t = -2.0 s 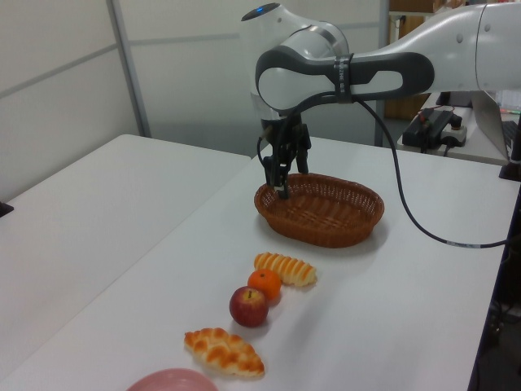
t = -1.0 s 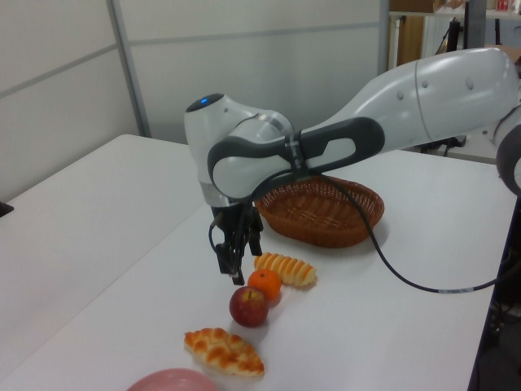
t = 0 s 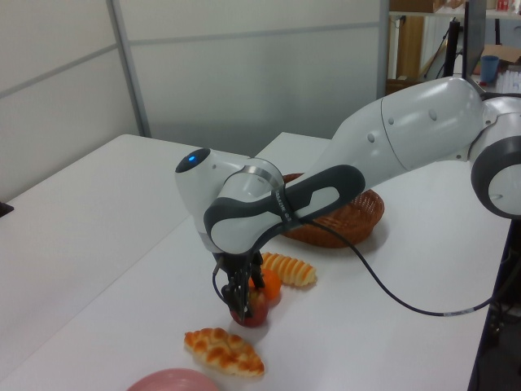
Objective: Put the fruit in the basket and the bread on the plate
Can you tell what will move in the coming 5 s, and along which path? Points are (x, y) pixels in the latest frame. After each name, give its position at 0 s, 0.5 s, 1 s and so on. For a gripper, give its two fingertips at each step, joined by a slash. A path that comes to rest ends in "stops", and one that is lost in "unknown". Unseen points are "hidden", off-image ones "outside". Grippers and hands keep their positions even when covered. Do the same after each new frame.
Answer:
red apple: (249, 306) (247, 294) (267, 239) (307, 196) (330, 210) stops
ridged bread roll: (286, 269) (286, 269) (286, 269) (286, 269) (286, 269) (286, 269) (286, 269) (286, 269) (286, 269) (286, 266) (280, 239)
gripper: (261, 288)/(249, 316) (260, 290)/(250, 314) (274, 224)/(258, 243) (341, 167)/(325, 181) (349, 202)/(334, 216) (339, 197)/(322, 216) (309, 216)/(293, 238) (304, 240)/(290, 263) (299, 257)/(289, 275) (297, 265)/(294, 269) (291, 231)/(289, 234)

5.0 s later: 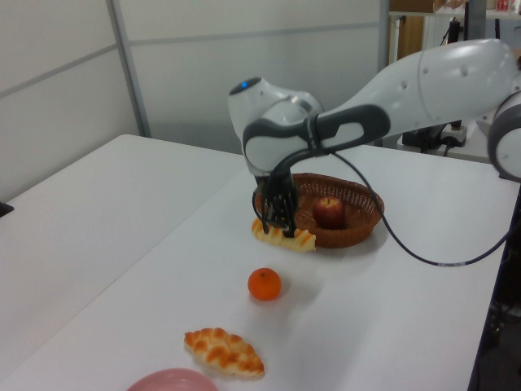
ridged bread roll: (283, 235) (239, 281) (198, 364) hidden hidden hidden hidden hidden hidden hidden hidden
orange: (265, 284) (265, 284) (265, 284) (265, 284) (265, 284) (265, 284) (265, 284) (266, 283) (268, 278) (268, 242) (276, 198)
gripper: (293, 233)/(291, 236) (253, 272)/(251, 277) (205, 365)/(203, 371) outside (194, 376)/outside (242, 277)/(217, 311) (281, 253)/(259, 281) (280, 267)/(260, 296) (282, 267)/(269, 287) (273, 242)/(259, 261) (300, 169)/(285, 183)

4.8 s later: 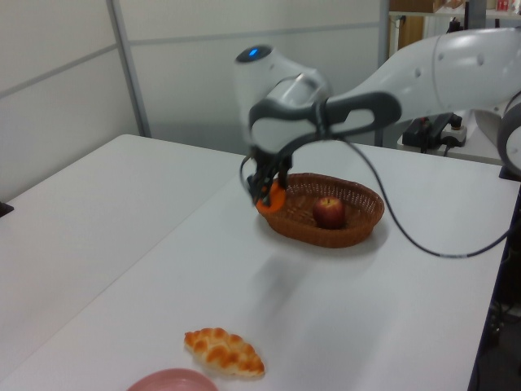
orange: (269, 197) (285, 199) (292, 202) (290, 204) hidden (290, 204) stops
braided bread loaf: (225, 352) (225, 352) (225, 352) (225, 352) (225, 352) (225, 353) (229, 342) (218, 330) (197, 359) (189, 384) (189, 389)
gripper: (286, 185)/(271, 201) (310, 191)/(297, 205) (302, 185)/(284, 202) (270, 211)/(250, 234) (232, 290)/(210, 320) (238, 329)/(217, 362) (234, 332)/(224, 346) (224, 312)/(220, 318) (192, 346)/(187, 353) (191, 373)/outside (198, 342)/(175, 382)

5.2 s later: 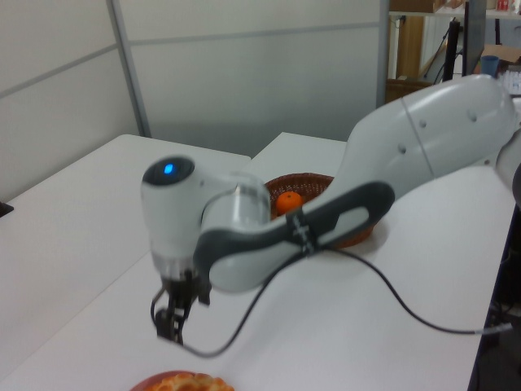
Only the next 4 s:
gripper: (203, 306)/(177, 342) (255, 222)/(225, 248) (299, 199)/(270, 224) (315, 187)/(287, 204) (321, 153)/(293, 169) (325, 157)/(297, 173) stops

